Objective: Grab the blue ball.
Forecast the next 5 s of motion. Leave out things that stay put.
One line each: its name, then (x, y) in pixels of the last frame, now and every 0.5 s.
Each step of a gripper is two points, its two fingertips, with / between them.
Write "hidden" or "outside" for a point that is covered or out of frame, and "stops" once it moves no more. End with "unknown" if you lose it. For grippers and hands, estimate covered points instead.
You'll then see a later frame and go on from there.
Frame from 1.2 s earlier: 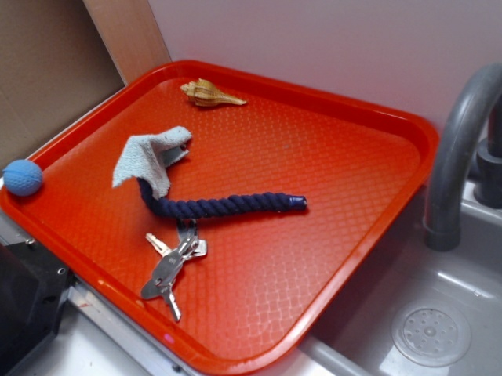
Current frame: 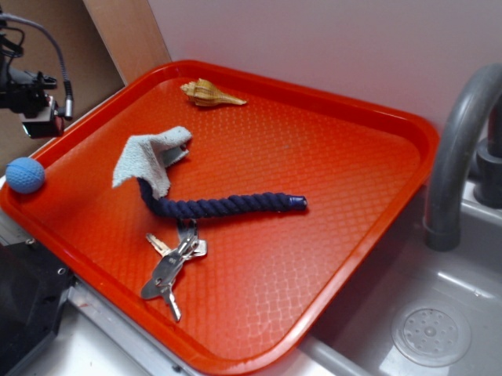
blue ball: (25, 175) (25, 175) (25, 175) (27, 172) (32, 166) (34, 168) (35, 169) (35, 170) (35, 170) (35, 171) (35, 175)
robot's right gripper: outside/(50, 127) outside/(54, 145) outside/(57, 147) (6, 157)/(58, 146) (20, 147)/(50, 141) (28, 144)/(43, 141) (23, 128)/(38, 124) (11, 92)/(27, 87) outside/(40, 111) (2, 143)/(55, 134) (11, 164)/(64, 159)

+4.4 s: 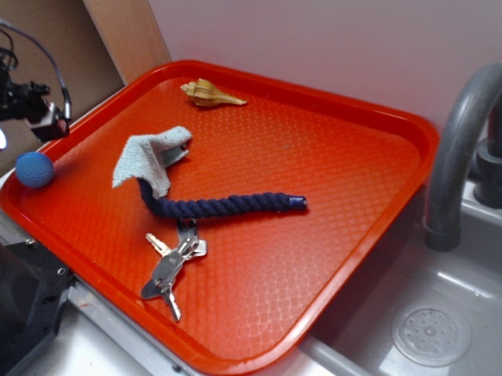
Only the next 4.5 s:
blue ball: (35, 170) (35, 174) (35, 178) (27, 184) (23, 188) (25, 188) (27, 185) (28, 183) (28, 161) (33, 117)
robot's right gripper: outside/(53, 128) (12, 161)/(64, 155) (1, 175)/(55, 171) outside/(42, 173) outside/(45, 164) (5, 178)/(60, 174) (18, 178)/(66, 174) (24, 177)/(59, 175) (21, 177)/(54, 175) (33, 104)/(69, 99)

